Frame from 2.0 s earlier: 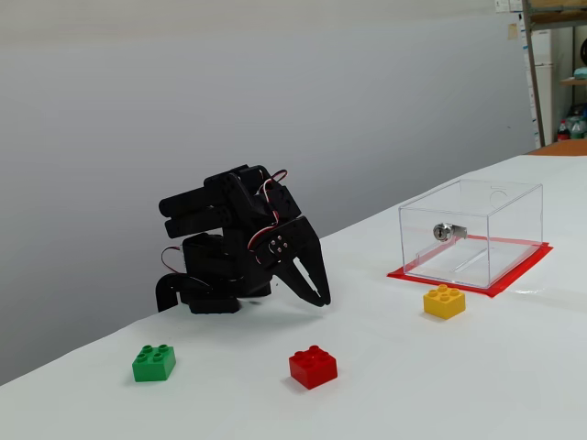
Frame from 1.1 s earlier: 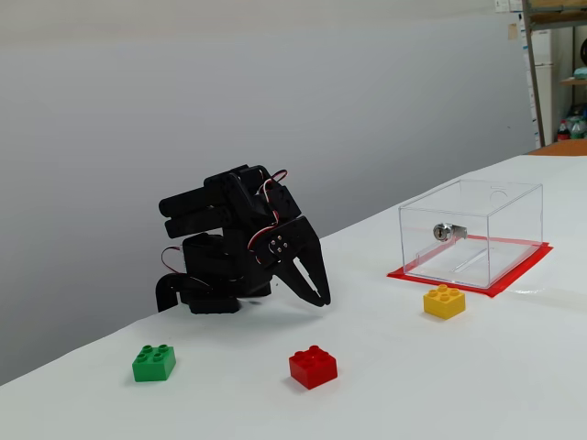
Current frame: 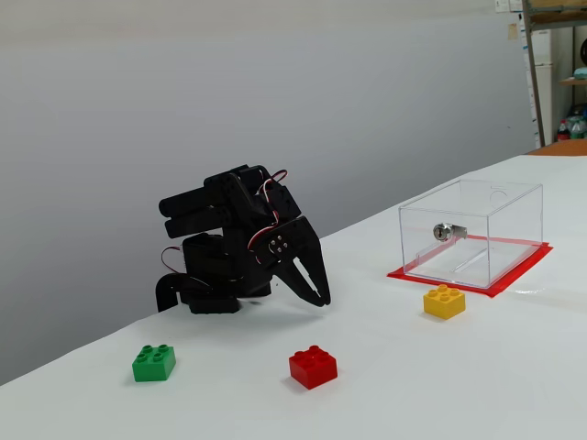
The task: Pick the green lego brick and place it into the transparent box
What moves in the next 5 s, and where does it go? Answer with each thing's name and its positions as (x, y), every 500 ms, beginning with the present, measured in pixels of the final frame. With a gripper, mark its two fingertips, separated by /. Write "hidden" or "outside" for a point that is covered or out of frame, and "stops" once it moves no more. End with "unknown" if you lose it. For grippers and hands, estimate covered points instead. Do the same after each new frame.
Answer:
gripper: (322, 317)/(321, 317) (322, 317)/(321, 317) (318, 313)/(318, 313) (286, 279)/(286, 279) (232, 252)/(232, 252) (202, 274)/(202, 274) (164, 313)/(164, 313) (147, 344)/(146, 344) (151, 350)/(111, 348) (169, 358)/(127, 358) (171, 362)/(128, 363)

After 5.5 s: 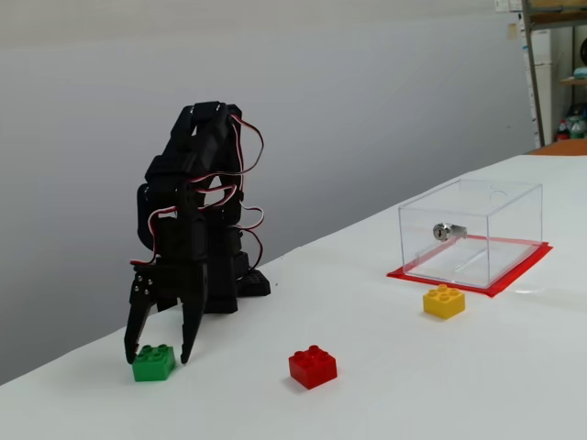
green lego brick: (154, 363) (156, 363) (160, 343) (185, 280) (244, 227) (322, 163) (354, 148) (389, 144) (427, 156) (464, 158) (471, 172)
gripper: (172, 372)/(130, 373) (168, 374)/(135, 374) (159, 369)/(134, 368) (192, 303)/(165, 305) (250, 254)/(222, 261) (336, 186)/(317, 197) (363, 169)/(356, 178) (390, 159)/(392, 166) (415, 178)/(419, 185) (447, 174)/(454, 180) (447, 184)/(454, 191)

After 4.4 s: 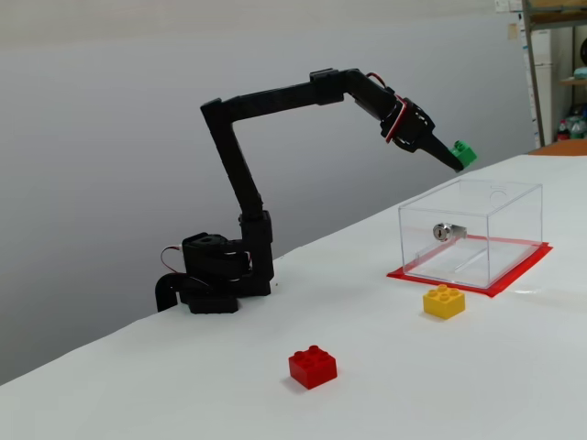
green lego brick: (462, 156) (470, 167) (479, 193) (488, 218) (497, 244) stops
gripper: (443, 174)/(450, 181) (447, 184)/(454, 190) (446, 183)/(461, 196) (446, 184)/(459, 194) (440, 174)/(440, 174) (412, 182)/(412, 182) (366, 219)/(366, 219) (337, 248)/(337, 248) (329, 288)/(329, 288) (334, 312)/(334, 312) (321, 316)/(321, 316)

